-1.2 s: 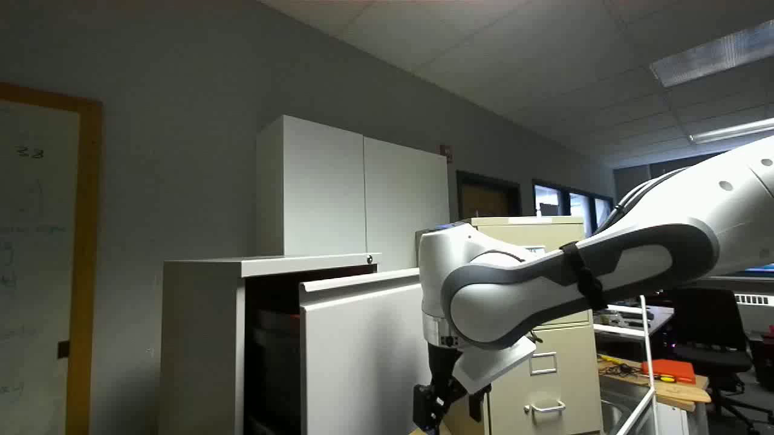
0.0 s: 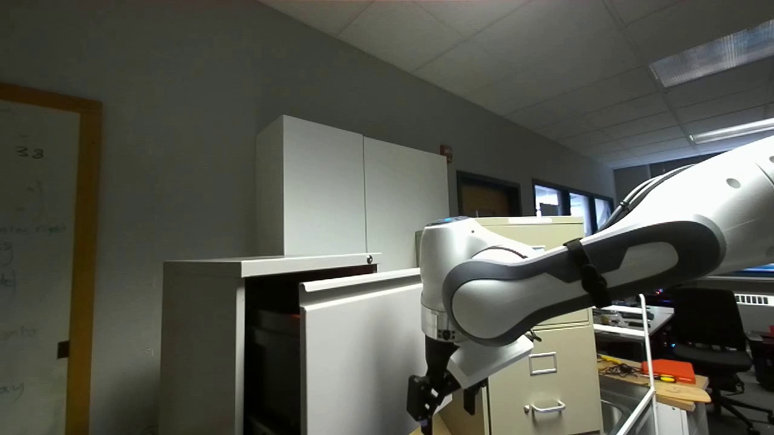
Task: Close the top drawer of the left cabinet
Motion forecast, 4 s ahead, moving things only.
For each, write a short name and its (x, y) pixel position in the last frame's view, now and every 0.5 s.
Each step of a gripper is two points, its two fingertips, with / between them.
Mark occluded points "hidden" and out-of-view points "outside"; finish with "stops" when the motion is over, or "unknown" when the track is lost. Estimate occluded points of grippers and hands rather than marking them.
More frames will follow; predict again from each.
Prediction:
light gray cabinet drawer: (363, 354) (363, 354) (363, 354) (363, 354) (360, 353) (351, 352) (338, 350) (324, 348) (314, 347)
gripper: (469, 410)/(430, 432) (450, 367)/(407, 379) (417, 317)/(395, 318) (389, 272)/(388, 272) (374, 276)/(374, 276) (363, 284)/(363, 284) (345, 285)/(344, 285) (324, 283)/(323, 283) (312, 282)/(312, 282)

